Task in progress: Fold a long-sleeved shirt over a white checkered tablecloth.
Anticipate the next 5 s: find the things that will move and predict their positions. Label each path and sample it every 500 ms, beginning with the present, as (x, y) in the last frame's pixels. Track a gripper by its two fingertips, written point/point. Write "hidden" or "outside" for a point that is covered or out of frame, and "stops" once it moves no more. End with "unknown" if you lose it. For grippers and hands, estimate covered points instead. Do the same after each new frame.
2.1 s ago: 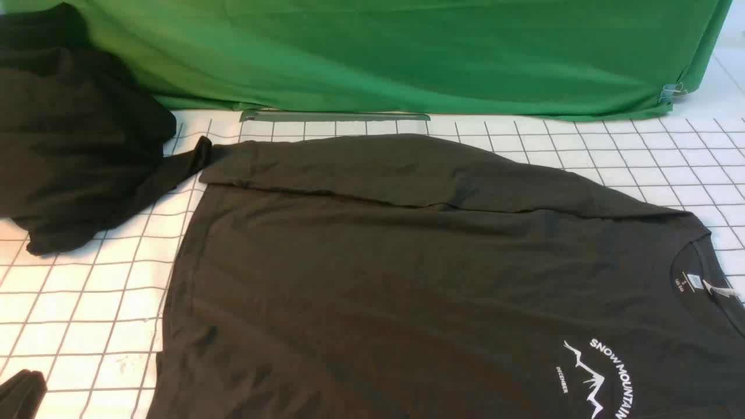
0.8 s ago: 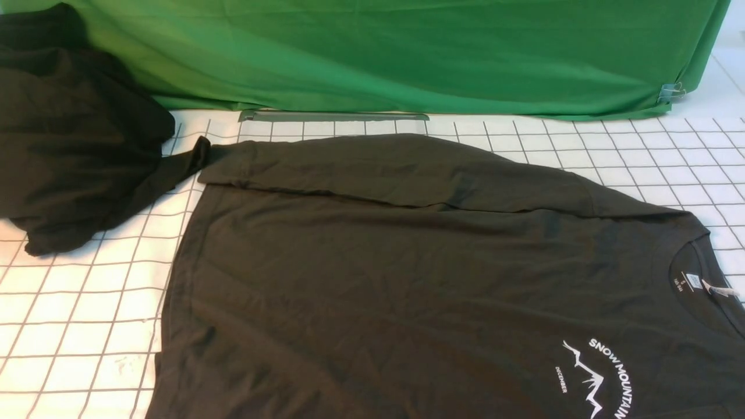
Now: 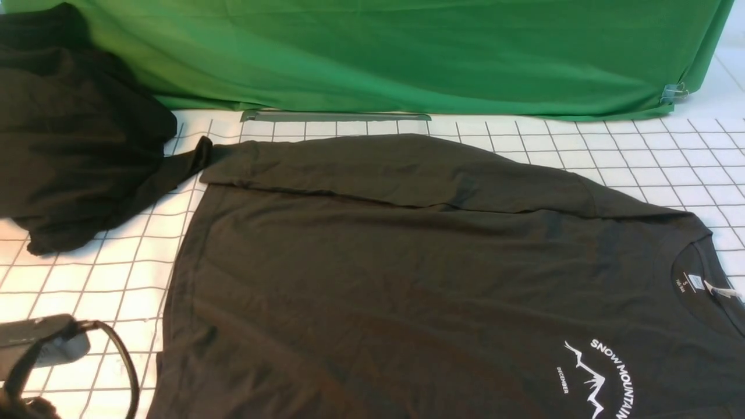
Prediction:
robot's right gripper: outside (646, 345)/(648, 345) (604, 345)/(608, 343) stops

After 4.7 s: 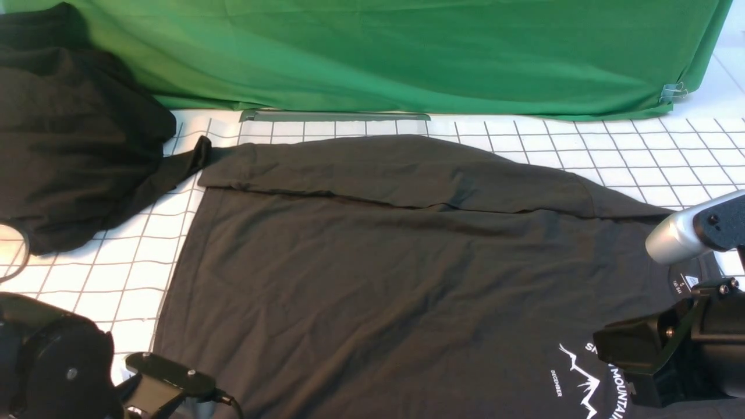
robot's left gripper: outside outside (188, 416)/(190, 417) (199, 186)/(200, 187) (206, 194)/(208, 195) (176, 156)/(220, 163) (200, 173)/(239, 172) (193, 173)/(231, 172) (217, 172)/(223, 172) (203, 162)/(225, 163) (202, 167)/(223, 168)
robot's right gripper: (602, 344)/(611, 340) (602, 344)/(611, 340) (601, 343)/(611, 339) (598, 326)/(609, 322) (602, 358)/(614, 353) (602, 358)/(614, 352) (601, 356)/(614, 350) (602, 360)/(614, 354) (601, 358)/(614, 352) (602, 363)/(615, 357) (603, 370)/(617, 364)

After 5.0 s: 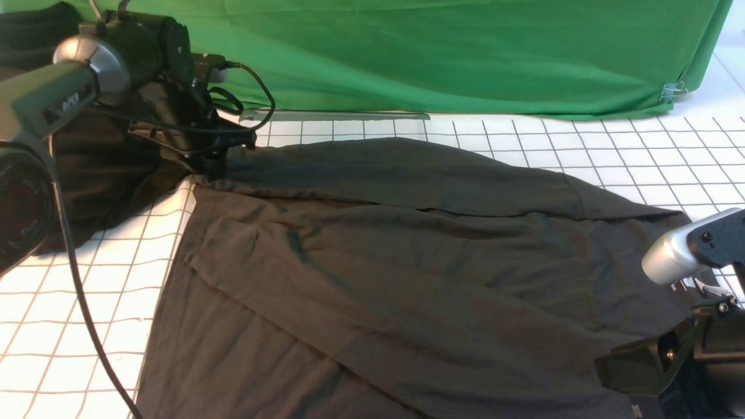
robot's left gripper: (202, 167)/(223, 168) (211, 170)/(213, 170) (233, 128)/(234, 129) (223, 174)/(224, 175) (188, 224)/(190, 224) (163, 268)/(166, 268) (155, 317)/(201, 320) (176, 307)/(224, 311) (216, 344)/(216, 344) (209, 359)/(210, 359) (210, 359)/(210, 359)
robot's right gripper: (603, 370)/(617, 364) (603, 370)/(617, 364) (603, 370)/(617, 363) (639, 345)/(654, 338) (639, 337)/(655, 330) (637, 336)/(654, 328) (632, 313)/(651, 306) (585, 183)/(603, 177) (458, 180)/(481, 162) (441, 190)/(448, 184) (447, 172)/(451, 170)

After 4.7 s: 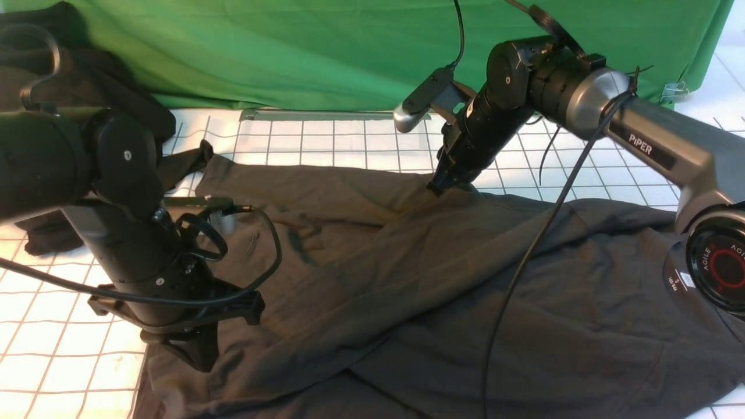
robot's left gripper: (209, 359)/(210, 359) (210, 359)/(210, 359) (209, 360)/(210, 360) (209, 360)/(210, 360) (199, 378)/(199, 378) (202, 299)/(217, 302) (204, 318)/(242, 327) (210, 333)/(213, 334) (194, 297)/(199, 299) (113, 333)/(148, 345) outside
robot's right gripper: (444, 178)/(445, 178) (439, 180)/(463, 166) (448, 197)/(449, 196) (452, 143)/(453, 142) (445, 143)/(474, 128) (552, 117)/(552, 117) (656, 143)/(656, 143) (690, 138)/(690, 138) (676, 143)/(676, 143) (671, 186)/(672, 186) (649, 219)/(649, 219)

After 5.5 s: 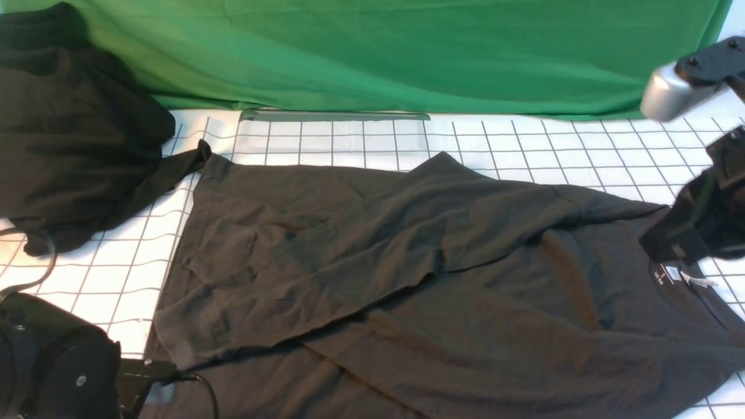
dark long-sleeved shirt: (423, 299) (421, 302) (420, 303) (421, 312) (403, 292) (399, 273) (400, 256) (402, 239) (407, 246) stops
robot's left gripper: outside outside outside outside (68, 350)/(72, 351) (149, 171)/(152, 171) (177, 153)/(179, 153) (173, 144)/(182, 145) (180, 142)/(198, 144) (267, 252)/(267, 252) (271, 235)/(271, 235)
robot's right gripper: (649, 242)/(649, 242) (616, 413)/(622, 400) outside outside (634, 383)/(636, 380) (570, 207)/(572, 205) (488, 191)/(501, 180) (531, 160)/(545, 150) (494, 180)/(495, 179) (445, 206)/(445, 205) (549, 147)/(550, 147)

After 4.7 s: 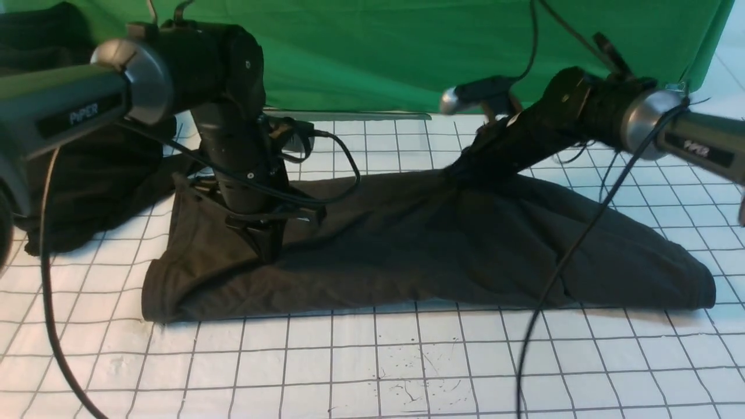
dark long-sleeved shirt: (412, 248) (413, 247) (413, 247) (420, 245) (427, 243) (423, 247) (426, 247) (432, 251) stops
robot's left gripper: (272, 255)/(272, 255) (272, 234)/(272, 234) (251, 288)/(251, 288) (244, 289)/(245, 289) (241, 293)/(241, 293) (239, 270)/(239, 270) (227, 295)/(227, 295) (225, 298)/(225, 298) (226, 192)/(227, 192) (180, 296)/(180, 296) (149, 227)/(149, 227)
robot's right gripper: (457, 180)/(458, 180) (652, 147)/(653, 147) (670, 242)/(702, 247) (662, 243)/(665, 243) (693, 205)/(698, 205) (706, 206)/(743, 205) (690, 286)/(729, 286) (732, 298)/(738, 298) (733, 237)/outside (722, 181)/(741, 177) (740, 216)/outside

